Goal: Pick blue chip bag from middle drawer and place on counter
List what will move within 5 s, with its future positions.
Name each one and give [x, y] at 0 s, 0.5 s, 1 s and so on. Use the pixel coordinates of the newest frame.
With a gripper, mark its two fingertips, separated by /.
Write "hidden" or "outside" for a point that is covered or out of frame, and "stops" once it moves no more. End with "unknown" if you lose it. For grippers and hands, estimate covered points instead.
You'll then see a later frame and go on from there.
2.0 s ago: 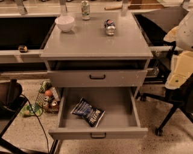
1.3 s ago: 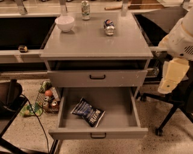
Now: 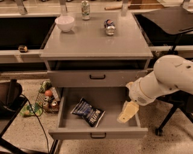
robot gripper: [121, 121]/[127, 86] [118, 121]/[125, 87] [112, 121]/[118, 89] [103, 120]/[110, 93] [93, 119]/[102, 96] [91, 119]/[100, 97] [88, 119]/[98, 97] [85, 118]/[94, 98] [83, 118]/[91, 101] [84, 114]/[89, 105] [88, 111]/[92, 103]

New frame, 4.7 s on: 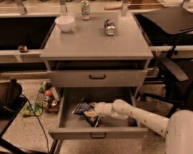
blue chip bag: [87, 113] [92, 109] [95, 105] [97, 102] [96, 92] [94, 78] [93, 71] [92, 67] [87, 53] [74, 39] [68, 25]
robot gripper: [84, 113]/[89, 105] [90, 110]/[94, 101] [93, 106]/[97, 98] [95, 103]/[99, 95] [94, 95]/[96, 85] [91, 83]/[92, 71] [90, 77]/[89, 65] [89, 73]/[88, 61] [83, 59]/[82, 46] [71, 44]/[69, 32] [64, 31]/[63, 18]

